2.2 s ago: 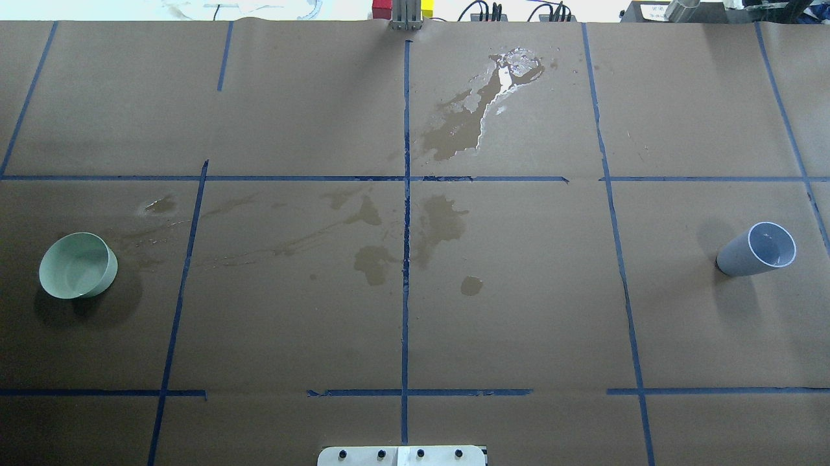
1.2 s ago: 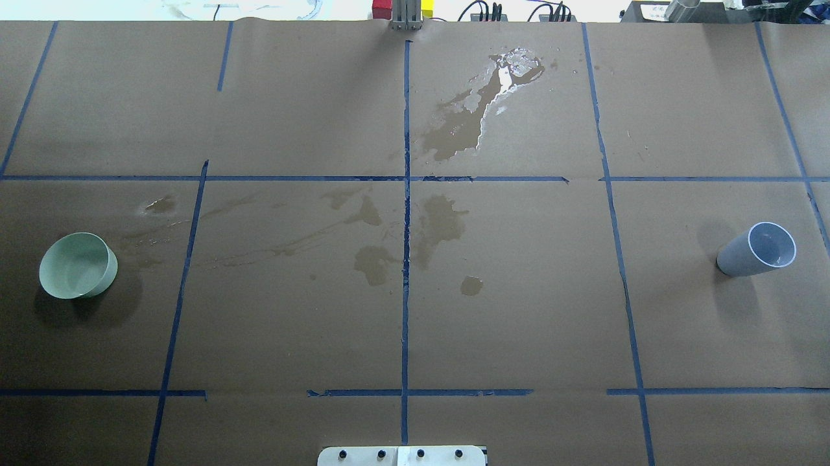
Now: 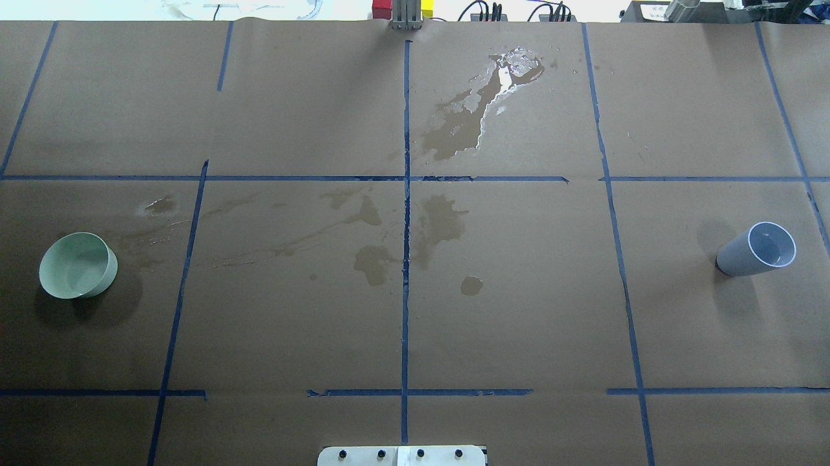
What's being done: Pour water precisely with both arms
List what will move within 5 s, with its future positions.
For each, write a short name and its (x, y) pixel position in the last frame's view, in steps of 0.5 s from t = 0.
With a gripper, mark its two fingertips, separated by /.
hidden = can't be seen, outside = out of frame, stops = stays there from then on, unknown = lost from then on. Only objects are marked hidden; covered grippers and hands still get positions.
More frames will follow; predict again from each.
mint green bowl: (78, 265) (78, 265) (78, 265) (78, 265) (92, 256) (123, 232) (278, 225) (395, 228) (410, 246) stops
robot's left gripper: outside (4, 253)/(49, 248) (25, 271)/(69, 267) (45, 273)/(61, 272) (67, 262)/(69, 262) (150, 215)/(151, 215) (292, 222)/(294, 221) (367, 237)/(369, 237) (378, 254)/(380, 254) (365, 250)/(389, 245) (320, 234)/(370, 225)

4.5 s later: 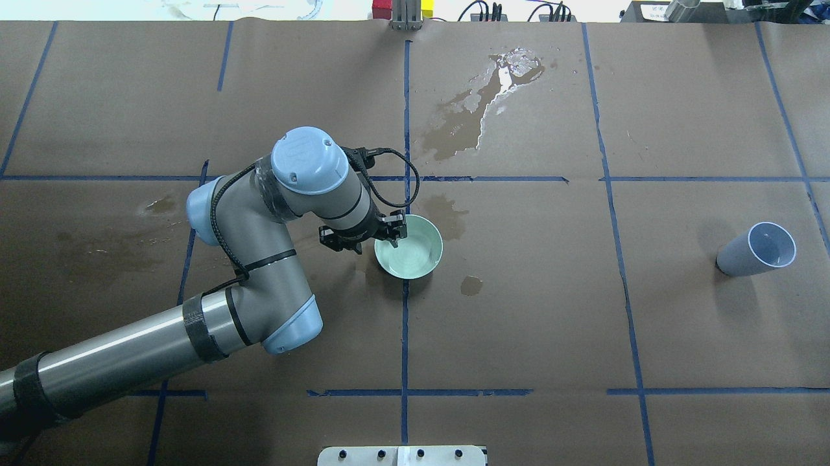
robot's left gripper: (364, 249)/(389, 244) (317, 234)/(367, 225) (228, 222)/(280, 221) (184, 213)/(237, 215) stops
robot's right gripper: outside outside outside outside (829, 219)/outside (794, 253)/outside (769, 273)/(817, 267) (745, 282)/(793, 276) (733, 281)/(782, 275) (727, 273)/(777, 267) (722, 272)/(770, 266)

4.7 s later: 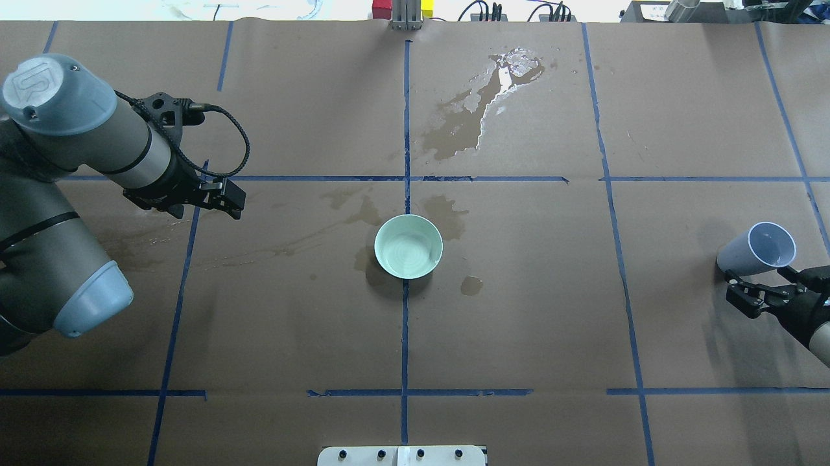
tall blue cup: (756, 250) (756, 249) (756, 247) (756, 246) (756, 243) (757, 239) (753, 229) (725, 211) (663, 191) (594, 175) (529, 175)
robot's right gripper: (725, 272)/(775, 266) (720, 271)/(769, 265) (728, 258)/(777, 253) (724, 249)/(773, 244) (723, 245)/(772, 241) (728, 238)/(770, 235) (726, 229)/(769, 222) (702, 212)/(747, 199) (636, 193)/(681, 177) (559, 172)/(605, 155) (495, 176)/(540, 156)

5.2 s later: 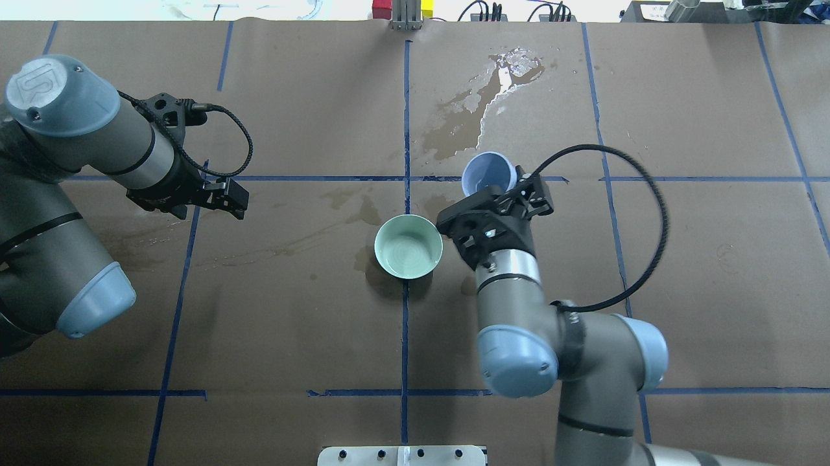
tall blue cup: (490, 183) (471, 193) (464, 198) (468, 200) (471, 202) (472, 203) (471, 201) (470, 201) stops
robot's right gripper: (478, 183)/(521, 162) (459, 192)/(496, 168) (455, 196)/(488, 173) (457, 201)/(486, 176) (458, 201)/(484, 175) (457, 200)/(483, 173) (456, 199)/(481, 171) stops

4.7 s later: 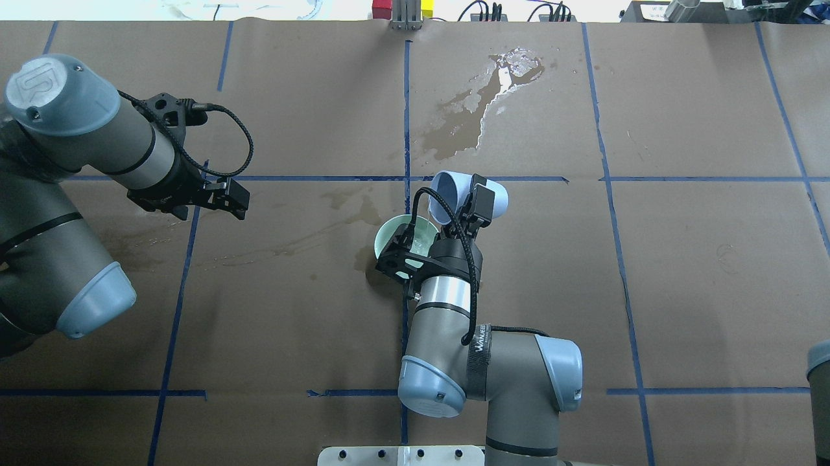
tall blue cup: (468, 199) (464, 196) (458, 193) (449, 189) (479, 177) (518, 168) (578, 168) (649, 182) (684, 195) (711, 212) (728, 220)
robot's right gripper: (453, 197)/(477, 169) (451, 196)/(475, 168) (444, 190)/(472, 162) (436, 183)/(474, 158) (459, 178)/(505, 157) (494, 168)/(543, 150) (551, 166)/(602, 154) (619, 181)/(668, 170) (654, 193)/(701, 184) (681, 209)/(724, 200) (698, 217)/(740, 208)

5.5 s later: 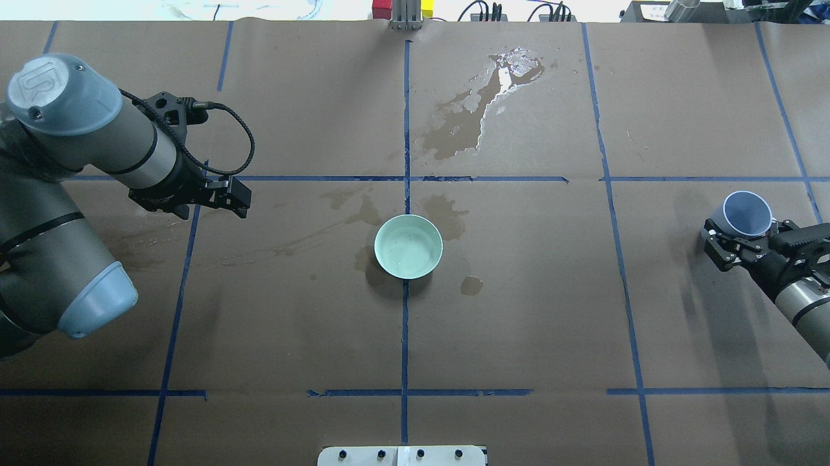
robot's right gripper: (708, 219)/(750, 211) (707, 217)/(749, 209) (707, 216)/(748, 209) (706, 218)/(748, 209) (704, 218)/(749, 209) (704, 220)/(752, 211) (709, 225)/(755, 216) (711, 236)/(754, 228) (747, 259)/(788, 248) (769, 276)/(809, 264) (823, 264)/outside

